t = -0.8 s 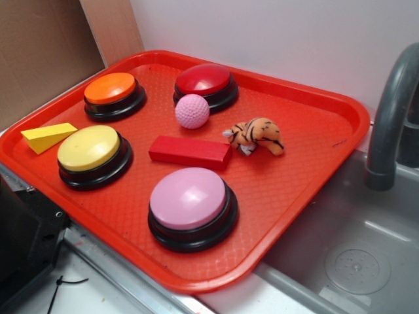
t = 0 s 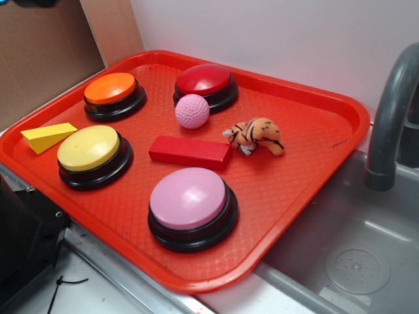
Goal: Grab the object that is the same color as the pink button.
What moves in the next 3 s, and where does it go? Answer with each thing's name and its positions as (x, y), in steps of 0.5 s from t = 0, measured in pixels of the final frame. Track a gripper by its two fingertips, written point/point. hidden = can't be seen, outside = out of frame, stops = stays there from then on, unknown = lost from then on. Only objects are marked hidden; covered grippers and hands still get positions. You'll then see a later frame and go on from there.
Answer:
pink dimpled ball: (192, 111) (192, 111) (192, 111) (192, 111) (192, 111) (193, 111) (172, 77)
robot's right gripper: (17, 6)/(58, 7) (104, 53)/(155, 44) (152, 89)/(202, 77) (167, 112)/(215, 103) (178, 116)/(223, 110) (187, 115)/(218, 111) (168, 81)/(197, 81)

